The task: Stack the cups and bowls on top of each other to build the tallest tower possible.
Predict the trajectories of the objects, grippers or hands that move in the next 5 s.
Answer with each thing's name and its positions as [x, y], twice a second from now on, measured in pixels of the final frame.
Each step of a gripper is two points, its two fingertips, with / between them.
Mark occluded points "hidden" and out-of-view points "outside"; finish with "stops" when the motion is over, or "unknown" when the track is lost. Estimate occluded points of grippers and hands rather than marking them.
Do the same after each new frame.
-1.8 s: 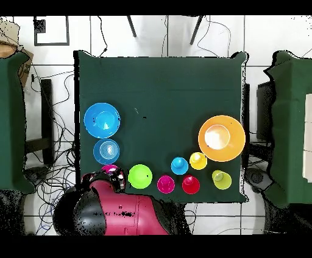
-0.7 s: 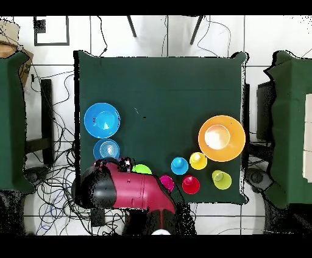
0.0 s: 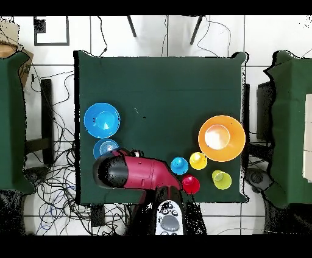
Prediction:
gripper: [125, 152]/[136, 152] [137, 147]/[147, 146] [150, 132]/[160, 132] [161, 117]/[172, 116] [169, 109]/[179, 108] [171, 107]/[181, 106] [176, 106]/[186, 105] [183, 101]/[193, 100] [193, 98]/[203, 98] [196, 97]/[206, 97] [200, 99]/[211, 99]

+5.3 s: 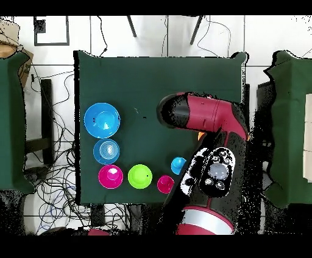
gripper: [200, 99]/[211, 99] [199, 98]/[210, 98] [198, 100]/[208, 101] [195, 107]/[206, 108] [192, 114]/[202, 114] [189, 118]/[199, 119] [187, 122]/[197, 122] [188, 121]/[198, 121] [191, 119]/[202, 120] [195, 121]/[205, 121] [195, 125]/[205, 125]

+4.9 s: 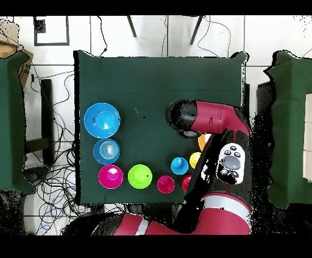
gripper: [195, 124]/[205, 124] [194, 128]/[204, 128] [194, 129]/[204, 129] [194, 129]/[203, 129] [193, 128]/[203, 128] [193, 126]/[203, 126] [194, 125]/[203, 125] [195, 124]/[205, 124] [196, 124]/[205, 123] [196, 128]/[205, 127] [195, 131]/[204, 130]

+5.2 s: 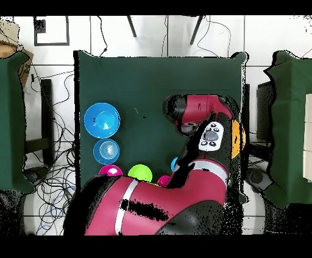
gripper: [195, 132]/[204, 131] [195, 132]/[204, 132] [195, 132]/[204, 132] [195, 133]/[204, 132] [195, 134]/[204, 133] [194, 135]/[203, 134] [193, 137]/[202, 136] [194, 137]/[202, 136] [199, 136]/[199, 136] stops

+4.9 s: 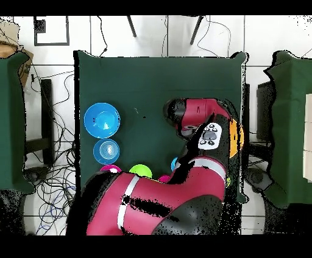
large orange bowl: [220, 138] [219, 136] [215, 132] [213, 129] [209, 127] [205, 127] [202, 128] [197, 129] [191, 131] [185, 133] [178, 135]
gripper: [199, 136]/[199, 136] [200, 136]/[200, 136] [200, 136]/[200, 136] [199, 134]/[199, 134] [196, 133]/[196, 133] [192, 134]/[192, 134] [188, 136]/[188, 136] [183, 137]/[183, 137] [176, 138]/[176, 138] [171, 140]/[171, 140] [162, 140]/[162, 140]

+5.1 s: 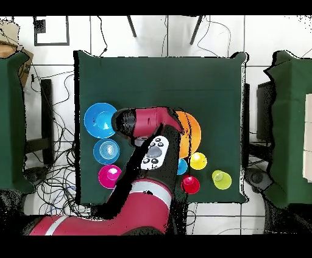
gripper: [160, 140]/[160, 140] [158, 139]/[158, 139] [159, 137]/[159, 137] [158, 136]/[158, 136] [157, 139]/[157, 139] [156, 139]/[156, 139] [156, 139]/[156, 139] [152, 140]/[161, 140] [152, 141]/[161, 141] [149, 136]/[158, 137] [137, 132]/[147, 134]

